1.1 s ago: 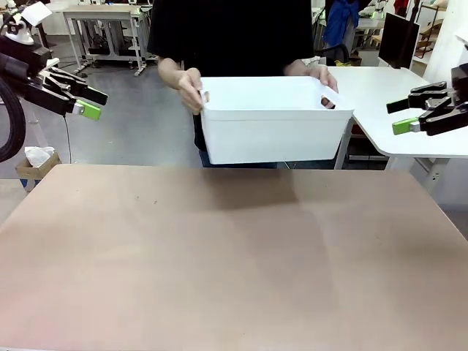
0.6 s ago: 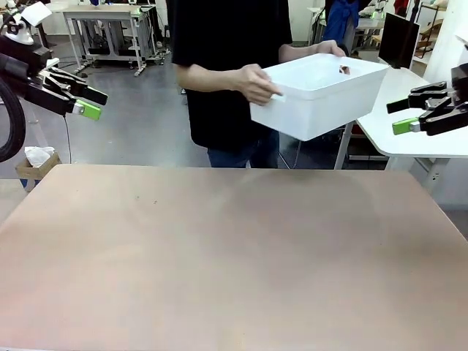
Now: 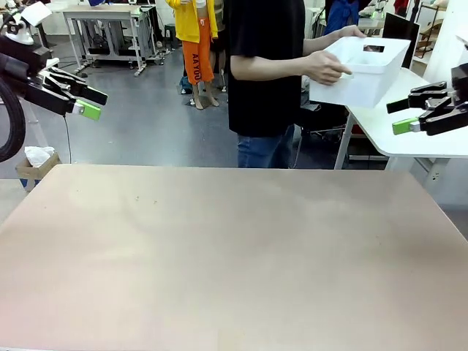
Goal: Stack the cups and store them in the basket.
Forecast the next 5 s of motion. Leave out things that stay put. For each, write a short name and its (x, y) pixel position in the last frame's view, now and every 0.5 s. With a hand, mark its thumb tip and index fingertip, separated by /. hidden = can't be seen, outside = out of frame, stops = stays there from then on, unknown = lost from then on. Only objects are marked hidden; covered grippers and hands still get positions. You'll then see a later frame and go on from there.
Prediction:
white plastic basket: (358, 71) (376, 60) (394, 56) (404, 71) (404, 81) (404, 88) stops
hand on the left: (339, 62)/(352, 73) (372, 52)/(384, 61) (404, 47)/(413, 56) (421, 61)/(428, 70) (421, 74)/(427, 83) (422, 81)/(426, 90) (403, 91)/(406, 99) (355, 114)/(355, 121) (316, 133)/(313, 138) (314, 134)/(311, 140) (312, 135)/(308, 141)
hand on the right: (361, 36)/(367, 38) (364, 29)/(371, 30) (369, 28)/(376, 29) (379, 42)/(384, 43) outside outside outside outside outside outside outside

